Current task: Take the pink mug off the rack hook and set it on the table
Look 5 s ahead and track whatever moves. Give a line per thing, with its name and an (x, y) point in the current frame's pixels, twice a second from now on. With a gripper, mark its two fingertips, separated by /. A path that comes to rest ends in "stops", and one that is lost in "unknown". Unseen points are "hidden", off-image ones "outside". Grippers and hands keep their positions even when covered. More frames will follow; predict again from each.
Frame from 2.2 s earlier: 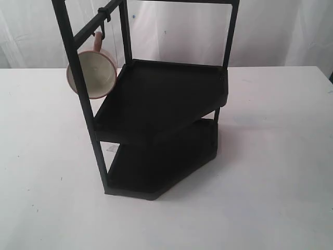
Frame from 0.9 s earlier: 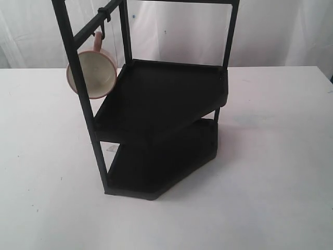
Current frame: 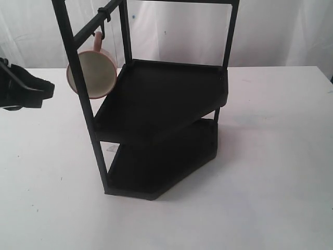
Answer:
pink mug: (93, 73) (93, 73) (93, 73) (92, 71) (93, 71) (94, 72) (95, 71) (94, 69) (91, 65) (86, 65) (84, 65)
black tiered rack: (155, 105) (155, 105) (155, 105) (155, 105) (155, 105) (155, 105) (159, 107) (163, 109) (165, 110) stops
robot's left gripper: (33, 83)/(51, 88) (40, 82)/(68, 86) (48, 83)/(76, 82) (42, 69)/(71, 68) (59, 66)/(86, 67) (65, 72)/(91, 75) (73, 72)/(80, 73) (74, 73)/(81, 73) (68, 61)/(75, 62) (65, 61)/(72, 63) (62, 59)/(69, 61)

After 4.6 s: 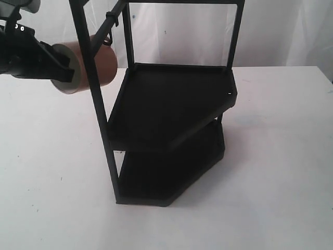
pink mug: (85, 66) (84, 65) (55, 58) (47, 68) (53, 140) (69, 164) (78, 155) (79, 161) (80, 166) (83, 167) (84, 168)
robot's left gripper: (64, 59)/(70, 62) (62, 59)/(69, 61) (32, 56)/(39, 57) (22, 66)/(29, 67) (30, 133)/(36, 135) (50, 153)/(55, 156) (61, 145)/(66, 149) (63, 156)/(68, 159) (63, 157)/(68, 160) (63, 158)/(74, 164) (63, 136)/(74, 141)

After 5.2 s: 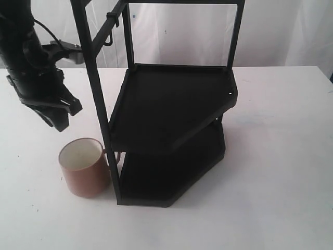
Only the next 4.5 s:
robot's left gripper: (53, 122)/(64, 128) outside outside outside outside outside outside outside stops

